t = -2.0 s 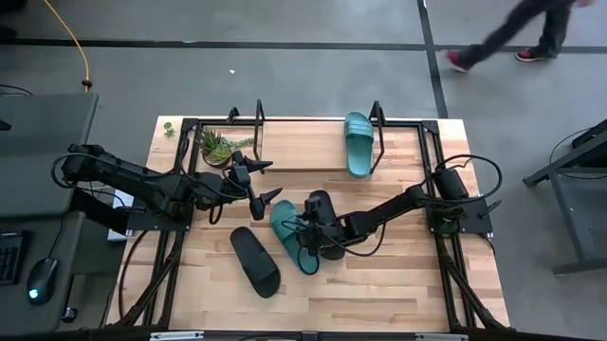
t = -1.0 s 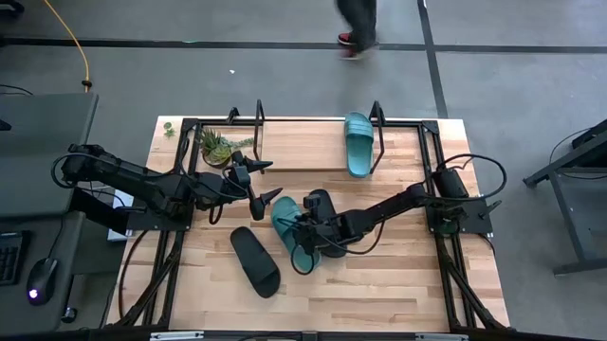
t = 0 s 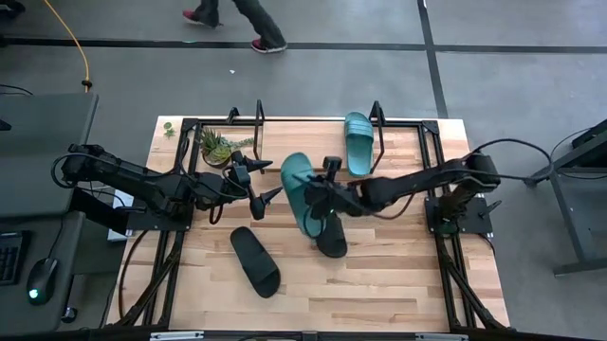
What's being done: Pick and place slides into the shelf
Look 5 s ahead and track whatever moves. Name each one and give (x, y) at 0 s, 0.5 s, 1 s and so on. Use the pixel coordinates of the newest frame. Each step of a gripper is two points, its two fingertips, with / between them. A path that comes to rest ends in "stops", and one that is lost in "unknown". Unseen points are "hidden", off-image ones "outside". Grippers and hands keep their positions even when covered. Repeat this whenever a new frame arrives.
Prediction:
teal slide sandal: (303, 194) (316, 171) (328, 147) (328, 142) (330, 141) (333, 141) (334, 142) stops
robot's right gripper: (308, 178)/(308, 178) (331, 142)/(331, 142) (337, 129)/(337, 129) (333, 128)/(333, 128) (336, 124)/(336, 124) (339, 127)/(339, 127) (342, 128)/(342, 128) (343, 133)/(346, 128) (342, 131)/(349, 123) stops

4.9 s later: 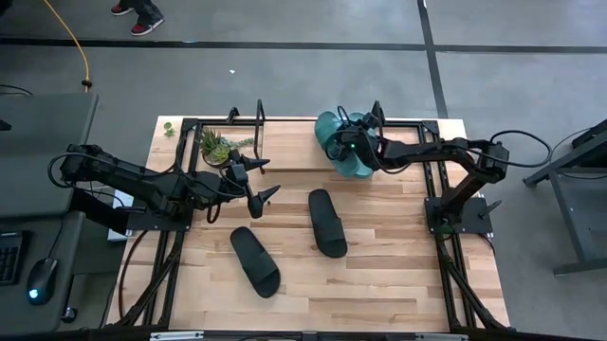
robot's right gripper: (341, 130)/(349, 122) (343, 130)/(345, 128) (344, 131)/(344, 131) (340, 133)/(340, 133) (336, 137)/(337, 136) (342, 137)/(344, 135) (346, 136)/(349, 135) (351, 133)/(354, 132) stops

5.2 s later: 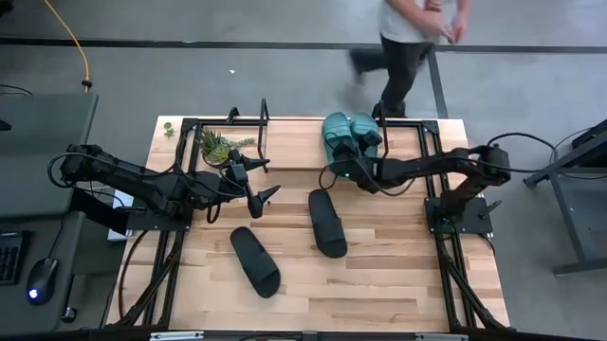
robot's right gripper: (342, 142)/(352, 133) (328, 174)/(335, 161) (323, 209)/(326, 194) (347, 177)/(354, 165) (345, 175)/(352, 163) (342, 180)/(348, 167) (340, 185)/(346, 172) (336, 193)/(340, 180) (340, 182)/(345, 170) (339, 184)/(344, 172) (336, 184)/(341, 171)

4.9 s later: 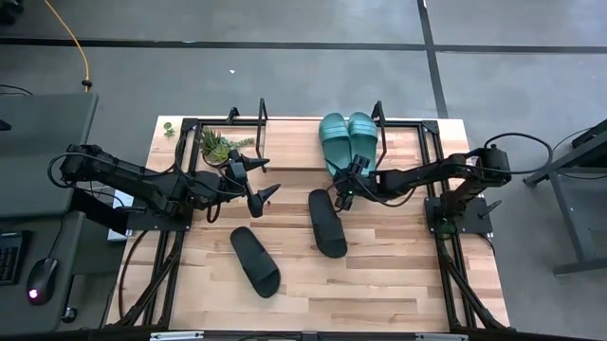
robot's right gripper: (336, 184)/(341, 172) (332, 184)/(337, 172) (324, 215)/(325, 200) (328, 238)/(329, 223) (334, 244)/(334, 231) (334, 240)/(334, 227) (336, 239)/(336, 227) (334, 231)/(335, 221) (334, 228)/(334, 225) (330, 225)/(330, 225) (328, 216)/(328, 216)

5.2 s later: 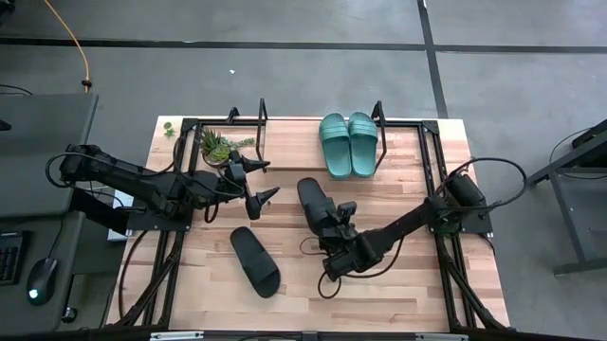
black slide sandal: (319, 213) (319, 202) (317, 200) (313, 200) (311, 201) (311, 202) (311, 202) (310, 202) (310, 201) (307, 198) (300, 193)
robot's left gripper: (270, 163)/(280, 187) (273, 173)/(280, 200) (288, 198)/(289, 224) (309, 210)/(307, 234) (317, 214)/(314, 235) (315, 220)/(314, 227) (315, 216)/(314, 222) (315, 212)/(313, 224) (313, 214)/(313, 216) (313, 212)/(312, 216) (307, 206)/(307, 209)
robot's right gripper: (327, 210)/(327, 210) (329, 198)/(329, 198) (327, 197)/(327, 197) (321, 196)/(321, 196) (321, 197)/(321, 197) (321, 198)/(321, 198) (320, 200)/(320, 200) (320, 201)/(320, 201) (319, 202)/(319, 202) stops

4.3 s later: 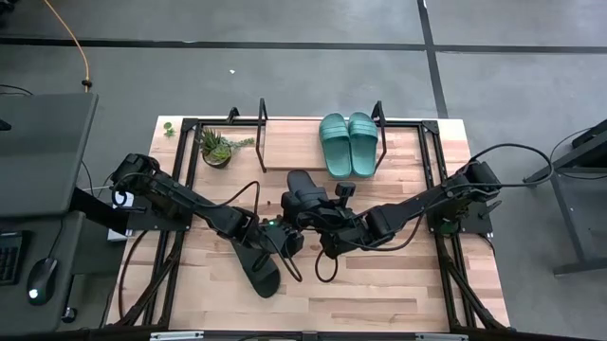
black slide sandal: (310, 201) (303, 195) (296, 189) (295, 185) (299, 183) (301, 180) (299, 167) (293, 151) (288, 142) (285, 132) (286, 134)
robot's left gripper: (313, 214)/(313, 215) (311, 212)/(311, 214) (304, 204)/(304, 206) (302, 206)/(301, 208) (307, 202)/(307, 204) (305, 196)/(304, 199) (294, 180)/(294, 183) (291, 160)/(290, 163) (286, 150)/(286, 153) (283, 140)/(283, 143) (285, 143)/(285, 146)
robot's right gripper: (319, 202)/(319, 202) (319, 205)/(320, 202) (321, 204)/(323, 197) (331, 202)/(334, 194) (336, 204)/(339, 196) (336, 204)/(339, 196) (336, 204)/(339, 197) (335, 205)/(338, 197) (335, 206)/(338, 198) (333, 205)/(336, 197) (329, 207)/(332, 199)

